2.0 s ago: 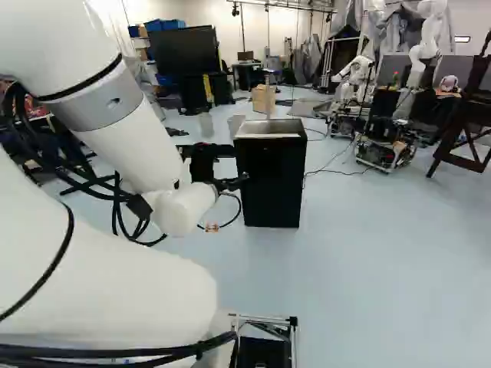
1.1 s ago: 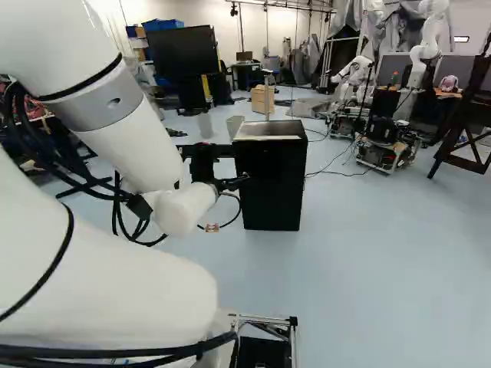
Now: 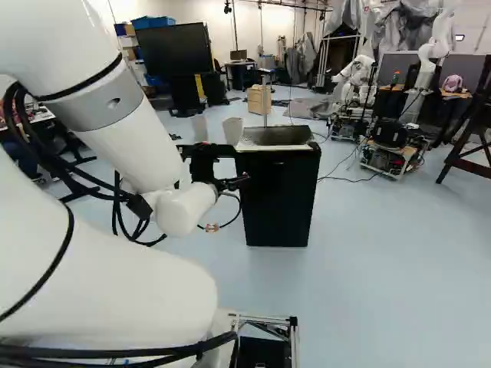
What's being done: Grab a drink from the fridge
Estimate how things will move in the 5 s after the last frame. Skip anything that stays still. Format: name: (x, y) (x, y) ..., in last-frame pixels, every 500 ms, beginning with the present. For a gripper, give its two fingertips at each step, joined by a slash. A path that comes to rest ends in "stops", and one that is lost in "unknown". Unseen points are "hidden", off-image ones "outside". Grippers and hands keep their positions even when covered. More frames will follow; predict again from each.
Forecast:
black mini fridge door: (278, 196) (284, 200) (291, 203) stops
black gripper with orange fingertips: (206, 169)/(248, 176) (206, 169)/(248, 176) (206, 169)/(248, 176) (207, 167)/(248, 175) (208, 165)/(248, 173) (211, 162)/(246, 172) (214, 160)/(245, 172) (216, 160)/(243, 173) (219, 161)/(242, 175) (227, 163)/(247, 179) (233, 165)/(252, 181)

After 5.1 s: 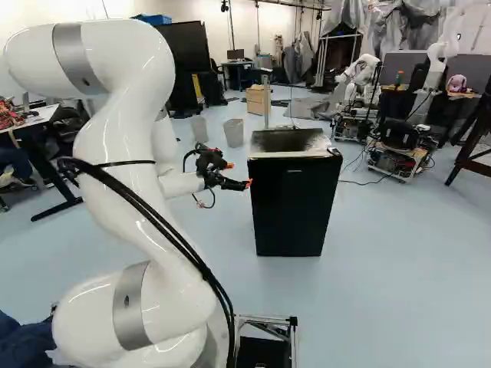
black mini fridge door: (292, 204) (292, 204) (292, 204) (292, 204) (292, 204) (292, 204) (293, 205) (293, 205) (294, 212) (296, 216) (296, 216)
black gripper with orange fingertips: (234, 165)/(252, 181) (239, 163)/(256, 179) (243, 162)/(261, 178) (245, 162)/(262, 178) (246, 161)/(263, 177) (247, 159)/(264, 176) (249, 159)/(266, 176) (251, 159)/(268, 177) (255, 165)/(271, 182) (255, 170)/(273, 187) (256, 174)/(274, 192)

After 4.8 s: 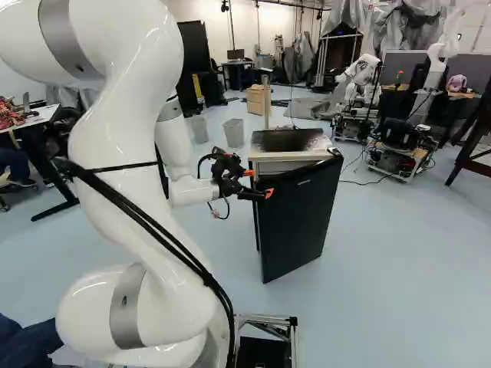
black mini fridge door: (296, 216) (296, 216) (297, 217) (299, 220) (302, 223) (306, 226) (311, 228) (318, 231) (327, 235) (337, 238) (347, 240)
black gripper with orange fingertips: (255, 173)/(273, 190) (257, 177)/(276, 195) (260, 182)/(280, 201) (264, 186)/(285, 207) (272, 192)/(294, 215) (284, 198)/(305, 225) (299, 205)/(318, 237) (316, 212)/(334, 248) (337, 216)/(354, 257) (359, 222)/(374, 267) (383, 228)/(396, 276)

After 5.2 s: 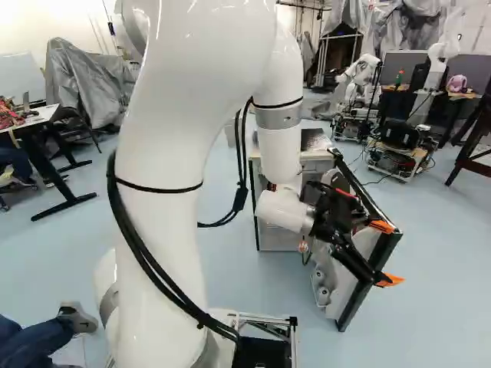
black gripper with orange fingertips: (394, 231)/(404, 280) (398, 235)/(409, 285) (362, 224)/(383, 264) (326, 214)/(358, 242) (294, 204)/(334, 222) (279, 197)/(317, 212) (267, 200)/(305, 209) (261, 201)/(298, 206) (260, 201)/(294, 206) (262, 203)/(296, 207) (266, 201)/(299, 205)

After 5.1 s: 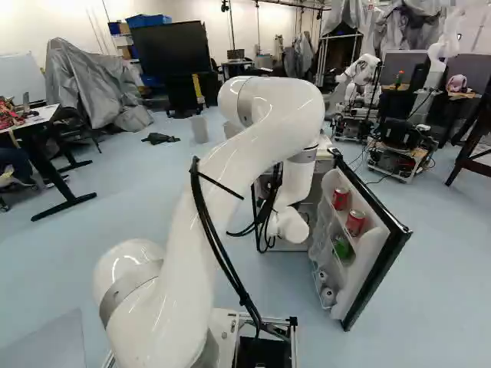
black gripper with orange fingertips: (266, 201)/(299, 204) (267, 196)/(298, 199) (266, 194)/(296, 196) (264, 191)/(294, 194) (263, 191)/(292, 193) (264, 196)/(292, 199) (264, 199)/(292, 202) (264, 202)/(292, 205) stops

